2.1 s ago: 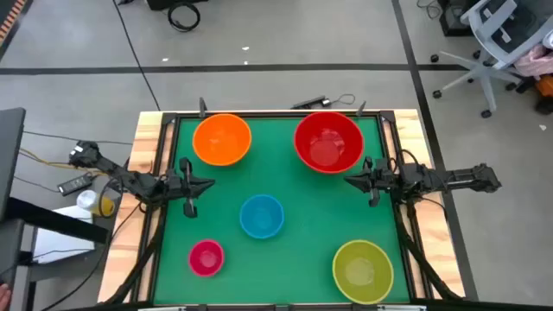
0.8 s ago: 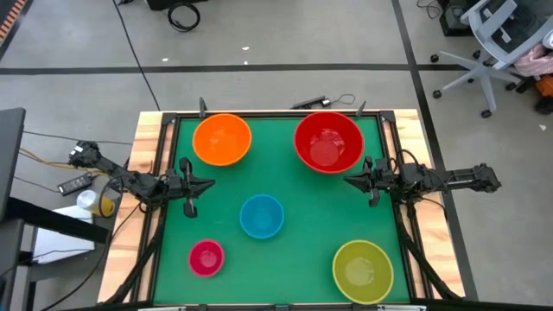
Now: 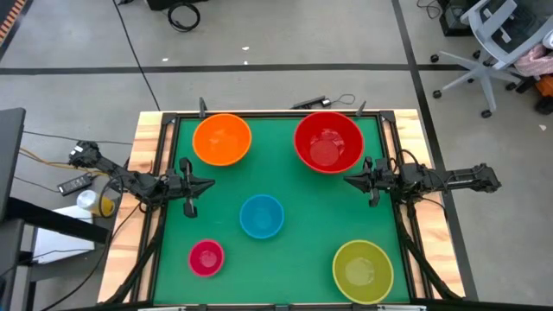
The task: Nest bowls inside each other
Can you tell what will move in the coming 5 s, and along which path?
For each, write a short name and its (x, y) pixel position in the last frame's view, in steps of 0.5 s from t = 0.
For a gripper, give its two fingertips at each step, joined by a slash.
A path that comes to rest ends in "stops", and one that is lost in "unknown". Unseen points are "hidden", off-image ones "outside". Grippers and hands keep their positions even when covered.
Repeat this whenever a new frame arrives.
orange bowl: (222, 139) (222, 139) (222, 139) (222, 139) (222, 139) (222, 139) (222, 139) (222, 139) (233, 134) (260, 105) (318, 102)
robot's left gripper: (215, 182)/(215, 183) (215, 182)/(215, 183) (214, 181)/(214, 182) (212, 178)/(212, 179) (216, 162)/(217, 163) (221, 151)/(226, 160) (219, 150)/(225, 158) (217, 148)/(224, 156) (218, 146)/(225, 153) (217, 142)/(224, 149) (218, 137)/(225, 145)
robot's right gripper: (344, 178)/(344, 178) (344, 178)/(344, 178) (344, 178)/(344, 178) (356, 147)/(356, 147) (331, 147)/(335, 142) (291, 149)/(297, 136) (248, 162)/(249, 148) (233, 165)/(233, 152) (240, 163)/(240, 161) (256, 136)/(256, 136) (310, 139)/(310, 139)

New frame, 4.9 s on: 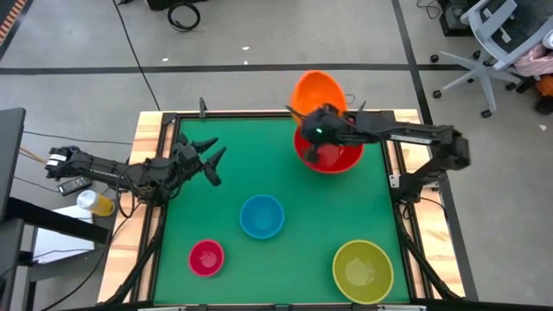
orange bowl: (318, 99) (322, 118) (325, 137) (328, 148) stops
yellow-green bowl: (363, 272) (363, 272) (363, 272) (363, 272) (362, 273) (362, 273) (362, 275) (362, 275) (359, 276) (342, 242) (323, 162)
robot's left gripper: (218, 139)/(225, 147) (222, 134)/(229, 142) (228, 132)/(233, 140) (235, 138)/(239, 145) (236, 139)/(240, 146) (241, 146)/(243, 154) (242, 151)/(244, 159) (242, 156)/(245, 166) (241, 152)/(245, 162) stops
robot's right gripper: (305, 134)/(305, 134) (318, 162)/(319, 160) (317, 160)/(322, 152) (335, 177)/(341, 169) (357, 237)/(359, 229) (363, 243)/(365, 234) (365, 244)/(366, 234) (360, 250)/(361, 240) (350, 258)/(350, 254) (333, 225)/(333, 225) (339, 142)/(339, 142)

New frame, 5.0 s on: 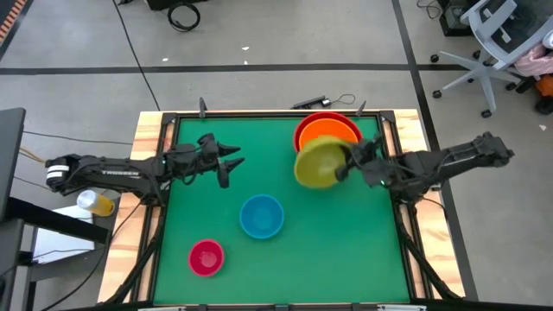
yellow-green bowl: (323, 162) (322, 142) (325, 147) stops
blue bowl: (262, 216) (262, 216) (262, 216) (262, 216) (262, 216) (262, 215) (263, 213) (261, 212) (256, 209) (269, 202) (281, 179)
robot's left gripper: (241, 149)/(244, 158) (246, 153)/(250, 162) (247, 153)/(251, 162) (248, 156)/(252, 165) (256, 186)/(258, 195) (257, 198)/(258, 208) (256, 197)/(257, 203) (254, 189)/(256, 199) (250, 190)/(252, 195) (267, 180)/(267, 180) (274, 158)/(274, 158)
robot's right gripper: (339, 142)/(339, 142) (338, 129)/(339, 129) (337, 137)/(340, 135) (349, 123)/(360, 117) (325, 154)/(333, 145) (319, 164)/(326, 154) (319, 165)/(326, 155) (320, 166)/(327, 156) (319, 170)/(325, 161) (298, 184)/(301, 171) (291, 170)/(296, 156)

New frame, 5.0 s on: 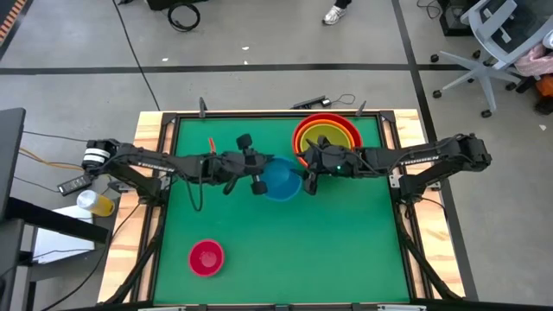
blue bowl: (281, 179) (283, 175) (307, 150) (321, 146) stops
small pink bowl: (206, 257) (206, 257) (206, 257) (206, 257) (206, 257) (206, 258) (206, 260) (205, 257) (229, 231) (264, 183) (278, 156)
robot's left gripper: (274, 158)/(274, 158) (278, 155)/(278, 157) (274, 151)/(277, 157) (249, 182)/(251, 189) (222, 196)/(224, 205) (203, 227)/(204, 237) (204, 235)/(204, 244) (204, 243)/(204, 250) (229, 223)/(229, 223) (264, 167)/(264, 167) (269, 142)/(270, 142)
robot's right gripper: (291, 170)/(296, 156) (292, 167)/(295, 161) (306, 143)/(306, 143) (337, 140)/(338, 138) (334, 139)/(343, 133) (326, 160)/(334, 153) (322, 166)/(329, 158) (322, 168)/(328, 160) (313, 168)/(320, 160) (295, 171)/(301, 160) (292, 162)/(299, 149)

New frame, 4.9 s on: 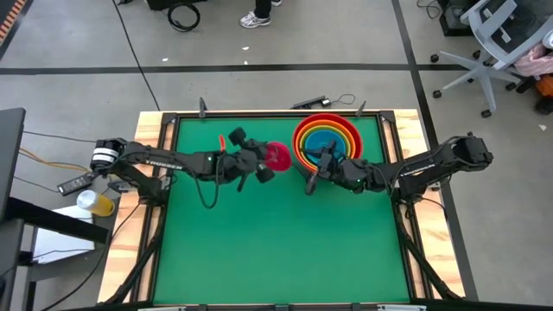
small pink bowl: (276, 156) (287, 155) (304, 152) (316, 150) (323, 147) stops
robot's left gripper: (267, 144)/(267, 144) (278, 145)/(278, 145) (282, 147)/(285, 153) (280, 145)/(285, 154) (281, 152)/(284, 161) (248, 162)/(251, 171) (225, 164)/(228, 172) (218, 162)/(220, 170) stops
robot's right gripper: (292, 162)/(300, 149) (294, 153)/(303, 143) (311, 141)/(311, 141) (328, 140)/(328, 139) (327, 141)/(331, 138) (314, 171)/(317, 163) (337, 195)/(337, 185) (346, 192)/(345, 182) (356, 176)/(355, 168) (350, 178)/(350, 170) (348, 174)/(348, 167)

